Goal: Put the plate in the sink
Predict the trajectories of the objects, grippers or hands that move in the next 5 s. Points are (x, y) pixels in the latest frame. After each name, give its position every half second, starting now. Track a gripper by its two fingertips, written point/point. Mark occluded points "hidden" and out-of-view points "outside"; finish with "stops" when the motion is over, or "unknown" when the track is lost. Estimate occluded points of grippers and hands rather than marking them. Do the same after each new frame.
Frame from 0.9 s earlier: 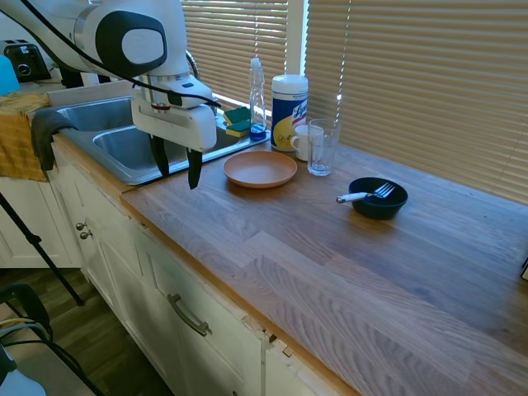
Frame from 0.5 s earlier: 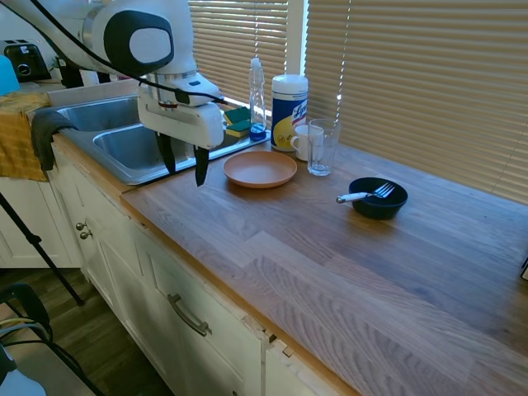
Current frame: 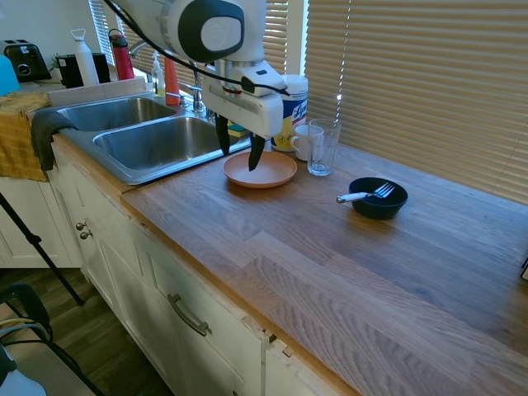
orange plate: (260, 169) (260, 169) (260, 169) (260, 169) (257, 167) (256, 166) (251, 157) (230, 139) (196, 135) (175, 140) (172, 148)
gripper: (246, 169)/(221, 155) (283, 175)/(261, 158) (293, 185)/(272, 168) (291, 188)/(271, 170) (285, 185)/(273, 174) (282, 181)/(279, 178) (280, 170)/(280, 170) (256, 133)/(256, 133) (213, 123)/(213, 123) (195, 127)/(195, 127) (190, 150)/(190, 150)

